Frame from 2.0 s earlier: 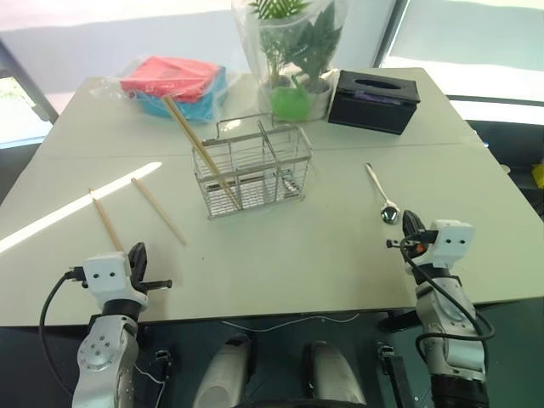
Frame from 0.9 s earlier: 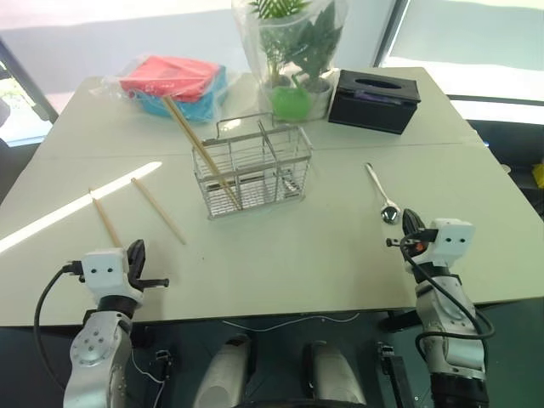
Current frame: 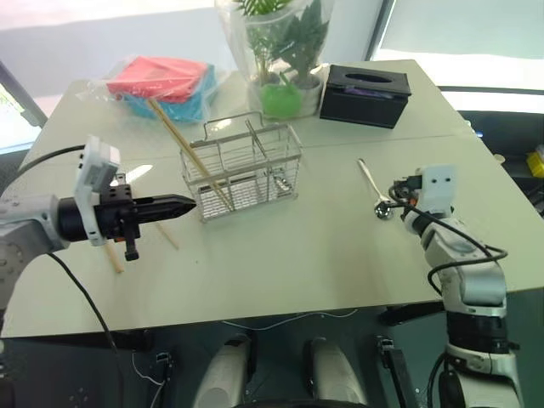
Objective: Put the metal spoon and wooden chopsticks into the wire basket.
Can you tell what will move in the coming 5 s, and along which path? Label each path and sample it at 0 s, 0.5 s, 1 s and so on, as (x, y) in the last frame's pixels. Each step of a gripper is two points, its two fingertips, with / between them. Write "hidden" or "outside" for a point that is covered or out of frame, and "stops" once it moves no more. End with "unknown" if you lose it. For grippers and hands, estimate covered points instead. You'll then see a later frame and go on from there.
metal spoon: (376, 190) (376, 190) (376, 190) (375, 190) (374, 188) (371, 94) (304, 69) (283, 71) (273, 79) (270, 153) (269, 151)
left gripper: (196, 202)/(196, 205) (212, 213)/(212, 216) (219, 220)/(219, 223) (212, 208)/(213, 211) (213, 198)/(214, 201) (209, 197)/(210, 200) (190, 178)/(191, 181) (187, 174)/(187, 176) (189, 174)/(190, 177) (181, 169)/(182, 172) (166, 170)/(169, 172)
right gripper: (390, 190)/(394, 186) (371, 185)/(374, 181) (357, 182)/(366, 178) (360, 187)/(368, 183) (366, 188)/(370, 186) (367, 96)/(370, 93) (299, 72)/(302, 70) (277, 74)/(280, 72) (267, 87)/(270, 85) (256, 87)/(282, 79) (270, 87)/(301, 77)

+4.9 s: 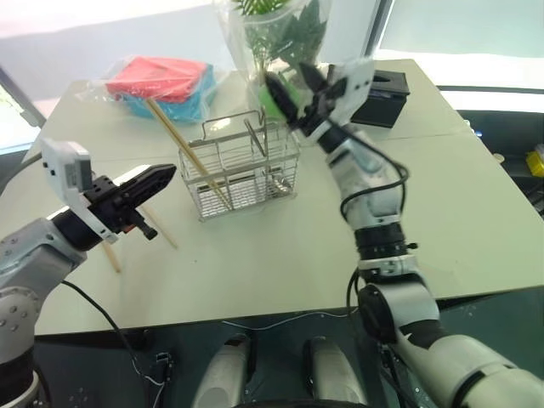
metal spoon: (269, 151) (271, 151) (274, 151) (277, 151) (280, 151) (285, 150) (289, 150) (289, 150) (287, 150) (282, 150) (280, 150)
wooden chopstick: (149, 216) (151, 214) (153, 212) (156, 211) (158, 210) (163, 208) (167, 207) (159, 210) (133, 172) (113, 107) (130, 67)
wooden chopstick: (98, 235) hidden hidden hidden hidden (113, 222) (117, 220) (117, 220) (114, 222) (109, 224) hidden
left gripper: (175, 166)/(176, 168) (130, 189)/(139, 187) (104, 207)/(124, 201) (111, 211)/(135, 201) (119, 215)/(147, 201) (128, 215)/(159, 201) (133, 214)/(165, 203) (147, 212)/(159, 208) (131, 167)/(135, 165) (113, 93)/(117, 94) (123, 34)/(127, 36)
right gripper: (264, 74)/(300, 63) (291, 141)/(304, 135) (307, 193)/(307, 190) (305, 197)/(305, 195) (304, 201)/(304, 199) (308, 202)/(308, 200) (313, 200)/(313, 197) (315, 200)/(315, 197) (314, 196)/(314, 194) (309, 195)/(309, 192) (302, 194)/(302, 192)

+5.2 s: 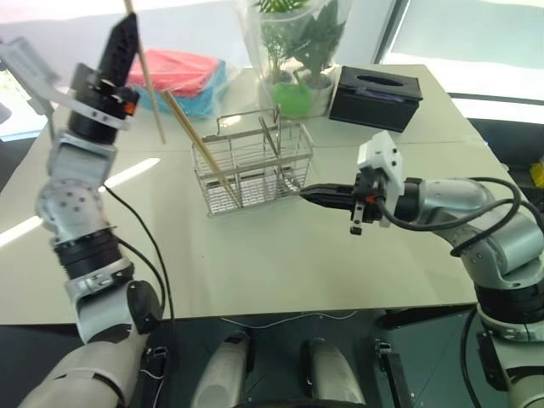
wooden chopstick: (143, 58) (184, 71) (215, 83) (234, 129) (231, 149) stops
wooden chopstick: hidden hidden (107, 224) (106, 225) (108, 224) (103, 227) (110, 223) (108, 224) (108, 224) (99, 228) (94, 196)
left gripper: (132, 14)/(136, 15) (179, 48)/(184, 49) (213, 82)/(218, 82) (201, 82)/(234, 87) (188, 82)/(226, 85) (96, 122)/(141, 119) (71, 222)/(103, 212) (77, 224)/(108, 212) (83, 229)/(111, 214) (87, 229)/(101, 221) (89, 191)/(93, 189)
right gripper: (299, 194)/(299, 191) (297, 192)/(297, 190) (296, 193)/(296, 190) (296, 191)/(296, 189) (297, 190)/(297, 187) (297, 203)/(297, 201) (297, 212)/(297, 209) (296, 209)/(296, 206) (298, 204)/(298, 201) stops

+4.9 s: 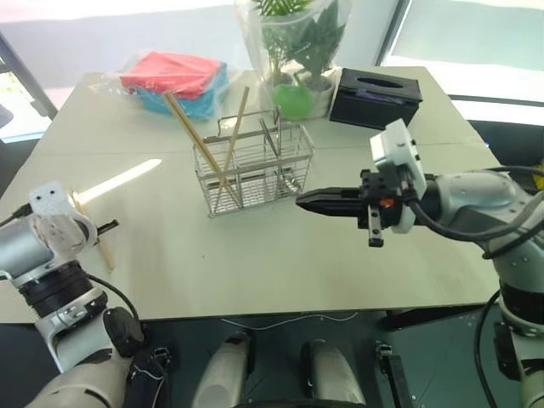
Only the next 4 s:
wooden chopstick: (93, 230) (99, 58) (167, 37) (202, 61) (210, 86) (213, 106) (215, 134) stops
left gripper: (89, 229)/(94, 227) (86, 38)/(91, 38) (159, 18)/(164, 19) (205, 72)/(207, 74) (212, 104)/(215, 106) (209, 113)/(219, 119) (199, 109)/(228, 122) (184, 52)/(216, 64) (127, 80)/(140, 85)
right gripper: (295, 202)/(295, 200) (297, 202)/(297, 199) (304, 183)/(304, 181) (296, 184)/(297, 181) (296, 181)/(296, 178) (296, 179)/(297, 176) (298, 177)/(298, 174) (298, 178)/(299, 175) (322, 159)/(324, 156)

